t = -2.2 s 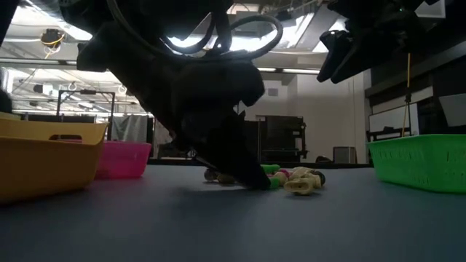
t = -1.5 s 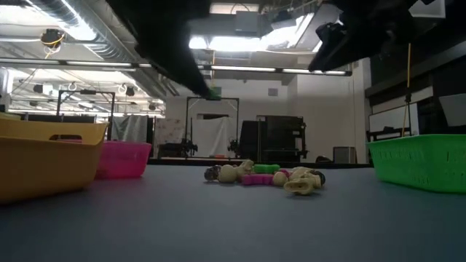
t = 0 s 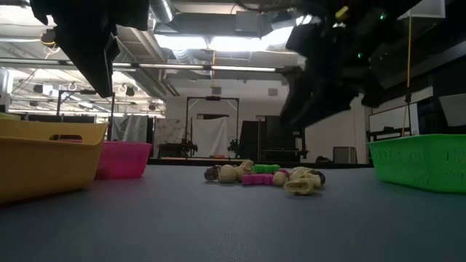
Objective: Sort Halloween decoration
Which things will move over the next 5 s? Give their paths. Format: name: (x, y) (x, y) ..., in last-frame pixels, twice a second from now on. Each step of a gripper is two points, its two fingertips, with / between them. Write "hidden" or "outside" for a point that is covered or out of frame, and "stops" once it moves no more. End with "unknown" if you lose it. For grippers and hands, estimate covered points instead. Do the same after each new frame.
small white toy skull: (300, 172) (297, 168) (296, 169) (296, 170) (294, 170) (293, 169) (306, 123) (347, 107) (395, 102) (405, 101) hidden
silver ring: (316, 178) (323, 178) (337, 179) (344, 180) stops
robot's left gripper: (111, 98)/(108, 96) (112, 98)/(108, 96) (116, 97)/(113, 96) (119, 96)/(116, 95) (121, 95)/(119, 95) (121, 95)/(119, 95) (125, 94)/(123, 94) (127, 94)/(125, 93) (132, 92)/(131, 90) (153, 82)/(154, 77) (177, 75)/(182, 67)
robot's right gripper: (291, 132)/(279, 126) (298, 164)/(284, 160) (303, 183)/(287, 177) (302, 182)/(286, 177) (296, 180)/(287, 177) (295, 179)/(285, 176) (305, 129)/(296, 128) (398, 97)/(386, 104) (415, 104)/(403, 110) (414, 104)/(402, 110) (401, 110)/(383, 118)

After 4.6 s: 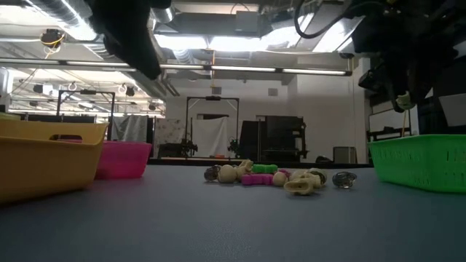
silver ring: (213, 174) (213, 174) (213, 174) (213, 174) (214, 174) (214, 174) (215, 174) (214, 174) (211, 173) hidden (20, 93)
robot's left gripper: (159, 79)/(161, 73) (186, 78)/(192, 70) (223, 120)/(229, 115) (213, 165)/(218, 165) (211, 178)/(215, 180) (212, 178)/(214, 180) (211, 178)/(214, 180) (210, 178)/(212, 180) (210, 168)/(211, 169) (164, 103)/(162, 92) outside
robot's right gripper: (415, 103)/(401, 111) (401, 110)/(382, 117) (379, 102)/(362, 110) (375, 100)/(359, 109) (374, 100)/(358, 109) (374, 100)/(358, 108) (374, 100)/(358, 108) (374, 100)/(358, 108) (374, 99)/(358, 108) (369, 97)/(354, 106) (354, 89)/(340, 99)

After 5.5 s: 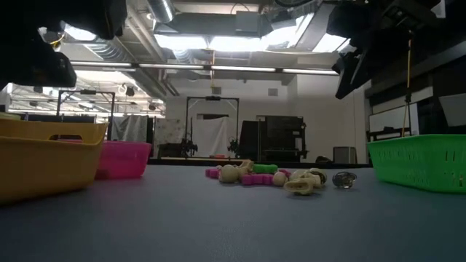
white toy eyeball: (316, 176) (316, 176) (316, 176) (316, 176) (316, 176) (316, 176) (316, 176) (311, 176) (308, 175) (307, 175) (318, 150)
robot's left gripper: outside outside (17, 126)/outside (34, 128)/(9, 108) (43, 127)/(20, 107) stops
robot's right gripper: (352, 87)/(338, 98) (352, 87)/(338, 98) (347, 84)/(334, 95) (318, 101)/(301, 109) (326, 164)/(304, 166) (324, 181)/(300, 182) (321, 181)/(297, 181) (319, 181)/(298, 181) (313, 180)/(303, 181) stops

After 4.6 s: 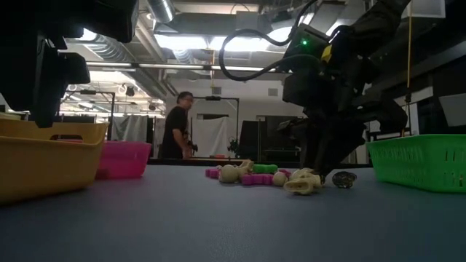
white toy eyeball: (307, 175) (320, 144) (333, 112) (394, 92) (420, 112) hidden hidden hidden hidden hidden hidden
robot's left gripper: (43, 127)/(20, 107) (43, 127)/(20, 107) (46, 125)/(24, 103) (53, 120)/(32, 94) (53, 120)/(32, 93) (53, 120)/(32, 93) (62, 105)/(52, 63) (195, 89)/(207, 53) (241, 100)/(249, 82) (254, 124)/(260, 120) (254, 160)/(258, 162)
robot's right gripper: (312, 181)/(305, 181) (313, 179)/(306, 179) (328, 122)/(320, 126) (412, 89)/(401, 96) (439, 105)/(422, 110) (451, 111)/(415, 120) (457, 102)/(420, 111) (435, 101)/(404, 103) (426, 115)/(401, 113) (392, 111)/(373, 109) (386, 107)/(367, 106)

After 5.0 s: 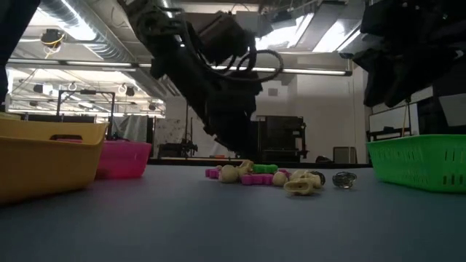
green toy bone: hidden hidden hidden hidden hidden hidden (200, 88) (110, 80) (107, 82) hidden hidden
robot's left gripper: (254, 160)/(258, 162) (251, 170)/(254, 172) (252, 171)/(254, 172) (251, 172)/(253, 173) (252, 172)/(252, 172) (258, 147)/(258, 147) (207, 84)/(207, 83) (119, 88)/(118, 86) (125, 90)/(124, 88) (127, 91)/(127, 85) (132, 90)/(134, 82)
robot's right gripper: (386, 107)/(367, 106) (386, 107)/(367, 106) (386, 107)/(367, 106) (386, 107)/(367, 106) (386, 107)/(367, 106) (386, 107)/(367, 106) (379, 102)/(360, 102) (343, 71)/(328, 73) (318, 63)/(305, 64) (305, 80)/(293, 79) (293, 123)/(281, 118)

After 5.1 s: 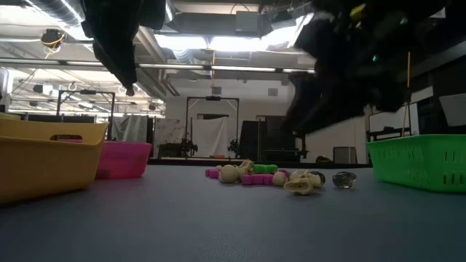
pink toy bone: (283, 174) (283, 174) (278, 174) (278, 174) (278, 174) (277, 170) (246, 128) (207, 75) (195, 56) stops
robot's left gripper: (133, 89)/(135, 82) (134, 89)/(136, 81) (135, 89)/(137, 81) (135, 89)/(137, 81) (135, 89)/(137, 81) (138, 88)/(141, 79) (159, 77)/(164, 64) (196, 52)/(208, 29) (195, 56)/(213, 34) (198, 61)/(215, 42) (199, 65)/(216, 47)
robot's right gripper: (294, 138)/(281, 131) (291, 175)/(278, 172) (288, 180)/(275, 176) (283, 182)/(278, 180) (282, 181)/(278, 180) (279, 168)/(276, 167) (248, 132)/(245, 133) (202, 68)/(201, 69) (194, 53)/(195, 55) (198, 63)/(200, 64) (197, 58)/(199, 60)

